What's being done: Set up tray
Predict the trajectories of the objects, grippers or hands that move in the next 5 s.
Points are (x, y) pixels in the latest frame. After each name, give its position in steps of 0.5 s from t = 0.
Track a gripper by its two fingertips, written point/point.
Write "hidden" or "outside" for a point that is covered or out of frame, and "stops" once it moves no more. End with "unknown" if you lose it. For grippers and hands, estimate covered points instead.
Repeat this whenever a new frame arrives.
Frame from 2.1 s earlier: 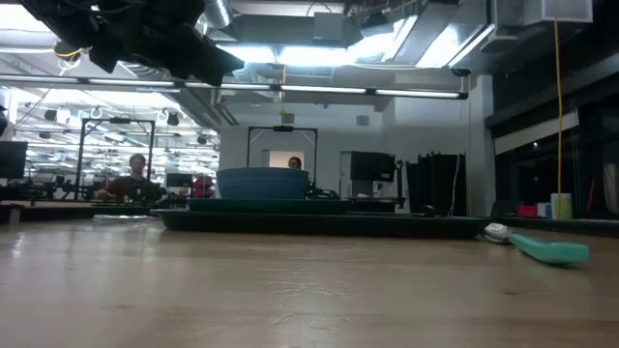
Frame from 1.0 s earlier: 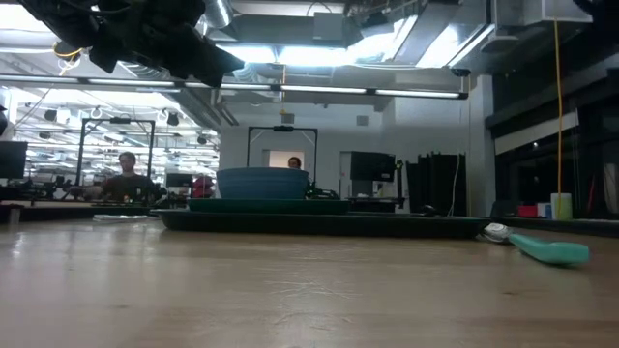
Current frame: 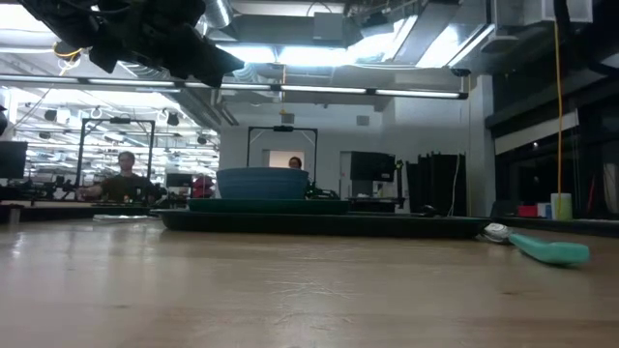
metal fork: hidden hidden hidden hidden hidden (544, 132) (512, 122) (457, 115) (432, 117) (417, 112) (403, 114)
robot's left gripper: (241, 62)/(241, 62) (241, 62)/(241, 62) (241, 63)/(241, 62) (240, 64)/(240, 64) (242, 69)/(241, 69) (237, 80)/(237, 79) (230, 101)/(230, 101) (225, 95)/(225, 95) (225, 102)/(225, 102) stops
robot's right gripper: outside outside outside outside outside (573, 171)/(575, 172) (494, 113)/(494, 114) (434, 102)/(434, 103) (412, 109)/(413, 110) (394, 84)/(395, 85) (387, 109)/(388, 110)

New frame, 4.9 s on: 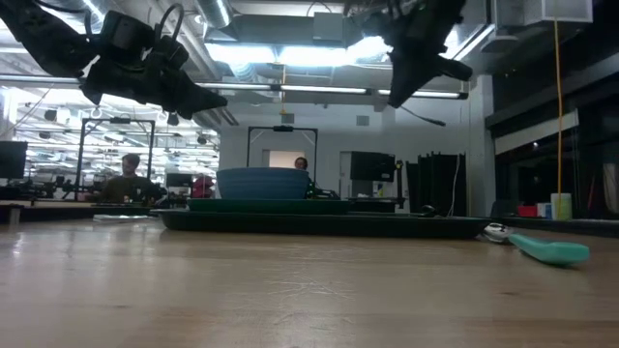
metal fork: (406, 108) (392, 137) (391, 167) (390, 192) (390, 197) (390, 204) stops
robot's right gripper: (392, 107)/(394, 107) (382, 141)/(384, 141) (393, 171)/(395, 171) (386, 197)/(388, 197) (388, 199)/(390, 199) (387, 208)/(389, 208) stops

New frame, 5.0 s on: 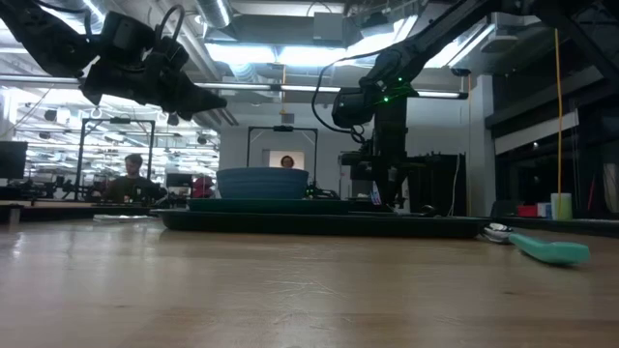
robot's right gripper: (385, 208)/(387, 208) (385, 207)/(387, 207) (385, 207)/(387, 207) (386, 214)/(388, 214) (389, 223)/(392, 223) (382, 223)/(396, 223) (372, 203)/(386, 203) (370, 150)/(382, 150) (394, 140)/(410, 142) (417, 119)/(438, 124) (485, 134)/(515, 137)

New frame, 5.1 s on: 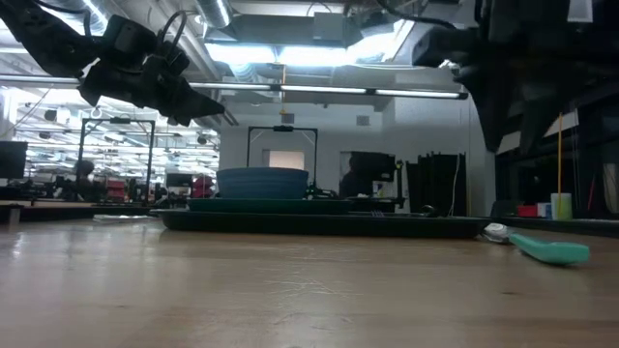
spoon with teal handle: (537, 246) (537, 246) (537, 246) (562, 246) (573, 245) (573, 244) (574, 242) (575, 239) (587, 239) (616, 241) (616, 241)
robot's right gripper: (494, 151)/(526, 154) (514, 213)/(549, 216) (508, 232)/(542, 235) (544, 250)/(580, 249) (555, 248)/(588, 244) (542, 243)/(560, 241) (545, 246)/(559, 244) (548, 244)/(554, 243) (511, 178)/(511, 178) (533, 172)/(534, 172) (580, 113)/(581, 113)

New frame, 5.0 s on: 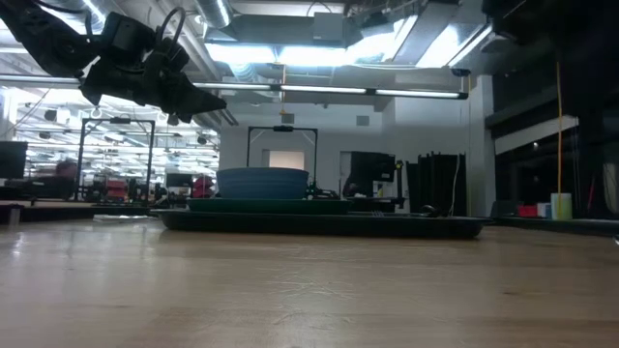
spoon with teal handle: (616, 241) (616, 241) (616, 241) (616, 241) (616, 241) (615, 241) (612, 242) (608, 241) (596, 201) (532, 156) (442, 158)
robot's left gripper: (225, 104)/(225, 104) (225, 104)/(225, 104) (225, 104)/(225, 104) (225, 104)/(225, 104) (225, 104)/(225, 104) (225, 104)/(225, 104) (225, 104)/(225, 104) (225, 104)/(225, 104) (225, 104)/(225, 104) (224, 104)/(224, 104) (213, 95)/(213, 95)
robot's right gripper: (580, 113)/(581, 113) outside outside outside outside outside outside outside outside (501, 144)/(505, 145) (394, 173)/(397, 174)

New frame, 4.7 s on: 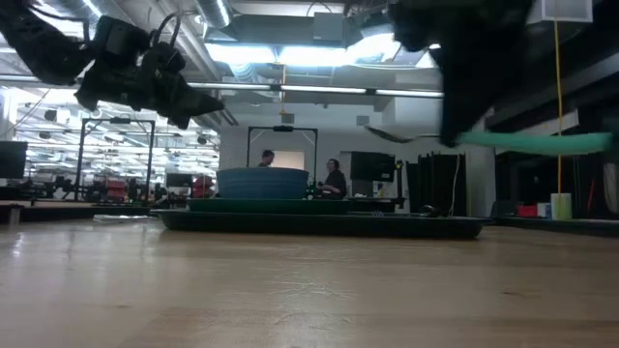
spoon with teal handle: (493, 141) (408, 169) (393, 152) (382, 152) (376, 164) (372, 178) (374, 189) (376, 198) (375, 206) stops
robot's left gripper: (222, 105)/(222, 105) (208, 81)/(208, 80) (203, 71)/(203, 71) stops
robot's right gripper: (449, 144)/(452, 145) (382, 167)/(385, 168) (371, 146)/(375, 147) (364, 148)/(369, 149) (368, 161)/(373, 162) (358, 175)/(362, 176) (369, 195)/(373, 196) (371, 204)/(376, 205) (365, 213)/(370, 214) (367, 214)/(372, 215) (369, 215)/(377, 216)

